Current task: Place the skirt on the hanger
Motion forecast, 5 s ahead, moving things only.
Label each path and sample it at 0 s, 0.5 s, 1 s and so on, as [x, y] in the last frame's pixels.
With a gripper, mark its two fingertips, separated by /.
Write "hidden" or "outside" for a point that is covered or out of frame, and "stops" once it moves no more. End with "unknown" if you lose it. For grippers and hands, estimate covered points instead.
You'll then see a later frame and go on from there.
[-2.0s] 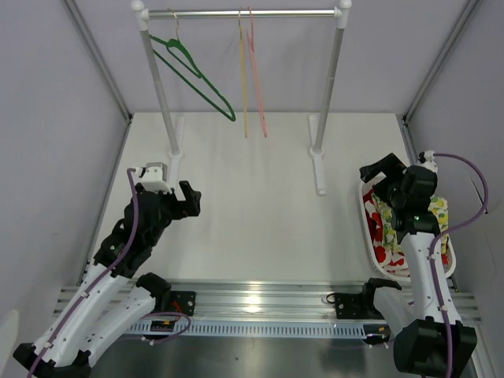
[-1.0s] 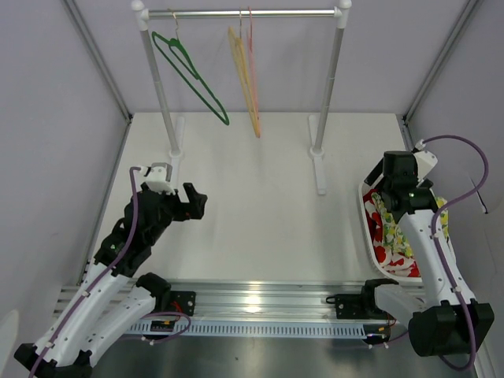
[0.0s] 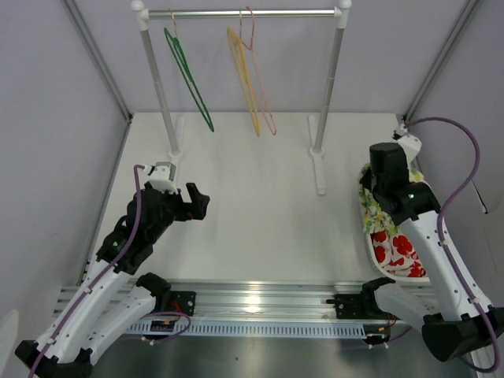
lemon-print skirt: [387, 199] [298, 211] [260, 192] [249, 182] [254, 174] [264, 175] [269, 195] [272, 221] [272, 221] [272, 220] [272, 216]
robot's left gripper: [181, 196]/[208, 197] [181, 196]/[208, 197] [205, 200]/[227, 201] [236, 222]/[255, 224] [254, 220]/[269, 223] [247, 216]/[247, 216] [227, 196]/[227, 196] [219, 237]/[235, 241] [196, 245]/[214, 242] [196, 241]/[212, 235] [214, 240]/[214, 240]
robot's right gripper: [371, 175]/[371, 175] [285, 193]/[285, 193] [255, 163]/[255, 163] [252, 155]/[252, 155] [256, 152]/[256, 152] [278, 140]/[278, 140] [306, 174]/[308, 175] [308, 219]/[325, 229] [304, 257]/[319, 265] [299, 255]/[307, 260] [314, 260]/[314, 260]

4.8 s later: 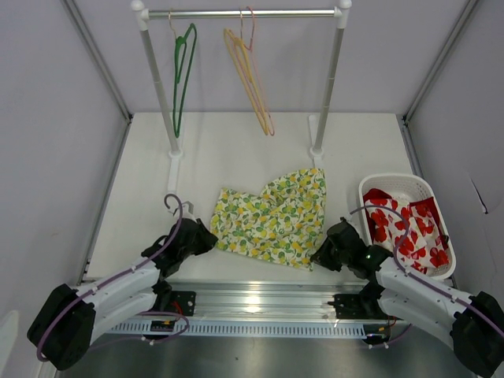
lemon-print skirt: [273, 220] [268, 207] [257, 167] [255, 155] [258, 206] stops
green hanger: [184, 73] [185, 74] [185, 74] [183, 73] [186, 73] [181, 73] [182, 72] [186, 70] [195, 68] [196, 63] [191, 73]
robot's left gripper: [212, 239]/[215, 238] [214, 205]/[214, 205] [200, 128]/[200, 128] [205, 147]/[205, 147] [202, 229]/[216, 226] [179, 151]/[197, 153] [166, 65]/[197, 66] [163, 58]/[189, 59] [185, 66]/[196, 67] [188, 50]/[188, 50] [185, 68]/[185, 68]
robot's right gripper: [312, 258]/[313, 259] [310, 208]/[310, 208] [307, 118]/[307, 118] [308, 151]/[308, 151] [310, 228]/[325, 237] [312, 197]/[329, 205] [312, 188]/[328, 195] [308, 188]/[325, 194] [309, 186]/[323, 192] stops

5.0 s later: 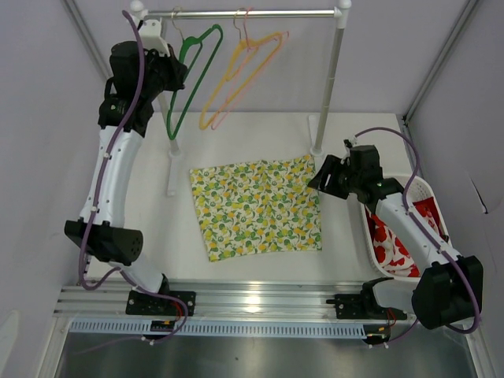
green hanger: [191, 74] [177, 119] [205, 177] [248, 233] [268, 247] [272, 256] stops
robot's left gripper: [185, 68]/[185, 68] [171, 113]/[171, 113] [190, 186]/[190, 186] [238, 228]/[238, 228] [262, 242]/[262, 242] [266, 251]/[266, 251] stops
robot's right gripper: [309, 184]/[323, 189] [310, 184]/[323, 189] [311, 186]/[325, 190] [310, 192]/[324, 195] [313, 220]/[326, 222] [314, 234]/[326, 236] [314, 240]/[324, 242] [315, 241]/[325, 244] [317, 249]/[326, 252] [315, 248]/[325, 250] [317, 242]/[320, 243]

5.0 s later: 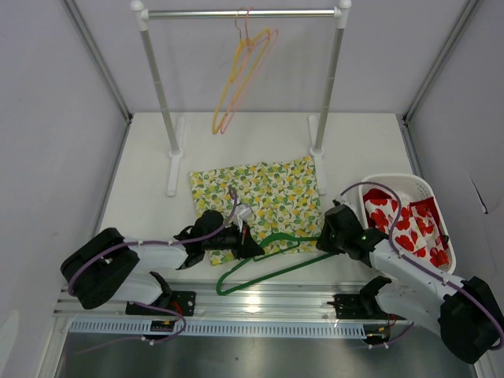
green hanger: [276, 256] [275, 248] [274, 246] [273, 245] [272, 244] [272, 244] [272, 244] [272, 244] [273, 241] stops
robot's left gripper: [264, 251]/[264, 251] [262, 241]/[262, 241] [261, 239]/[261, 239] [260, 239]/[260, 239] [260, 238]/[260, 238] [259, 238]/[259, 238] [259, 237]/[259, 237] [259, 237]/[259, 237] [259, 236]/[259, 236] stops
robot's right gripper: [317, 244]/[320, 245] [325, 227]/[327, 228] [314, 234]/[324, 237] [313, 243]/[325, 248] [324, 235]/[327, 237] [330, 217]/[334, 219] [323, 237]/[335, 242] [321, 237]/[328, 241] [326, 222]/[328, 223] [329, 216]/[335, 220] [322, 234]/[334, 240]

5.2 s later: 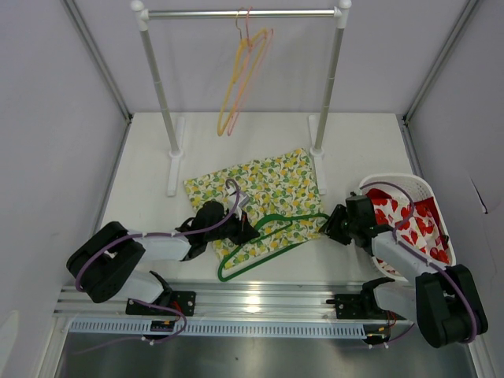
lemon-print skirt: [260, 208] [262, 208] [264, 206] [268, 205] [271, 201] [271, 199] [271, 192] [272, 189] [272, 189] [270, 191] [266, 198]
green hanger: [272, 239] [273, 236] [274, 233] [271, 229] [267, 223] [266, 217] [269, 209] [271, 205] stops
robot's left gripper: [258, 233]/[258, 233] [259, 231]/[259, 231] [259, 228]/[259, 228] [255, 224]/[255, 224] [252, 219]/[252, 219] [255, 213]/[255, 213] [262, 204]/[262, 204] [264, 203]/[264, 203] [264, 203]/[264, 203] [262, 201]/[262, 201] [259, 199]/[259, 199]
robot's right gripper: [320, 230]/[328, 234] [328, 221]/[329, 221] [335, 219]/[336, 220] [337, 228]/[338, 229] [344, 208]/[346, 209] [343, 210]/[348, 212] [306, 216]/[320, 219] [258, 237]/[272, 232] [253, 242]/[261, 238] [257, 247]/[259, 246] [264, 257]/[266, 256]

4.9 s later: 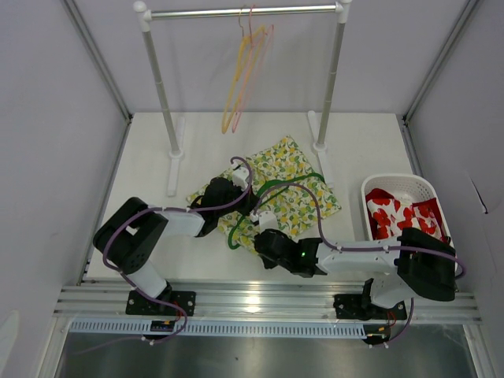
lemon-print skirt: [266, 197] [266, 200] [264, 201] [260, 205] [254, 207] [244, 208] [229, 206] [210, 188] [197, 160] [193, 126] [194, 98]
green hanger: [271, 202] [269, 201] [265, 200] [260, 201] [253, 204] [240, 205] [224, 199] [206, 175] [190, 143] [180, 109] [182, 83]
robot's left gripper: [260, 200]/[260, 200] [256, 199]/[256, 199] [253, 198]/[253, 198] [250, 200]/[250, 200] [246, 204]/[246, 204] [236, 206]/[236, 206] [220, 198]/[220, 198] [200, 167]/[200, 167] [186, 140]/[186, 140] [177, 102]/[177, 102] [177, 72]/[177, 72]
robot's right gripper: [260, 255]/[262, 254] [266, 262]/[267, 261] [259, 265]/[279, 254] [302, 206]/[315, 208] [313, 204]/[319, 206] [310, 202]/[317, 205] [304, 197]/[314, 200] [302, 182]/[312, 185] [303, 174]/[314, 177] [304, 169]/[314, 171] [303, 161]/[314, 163]

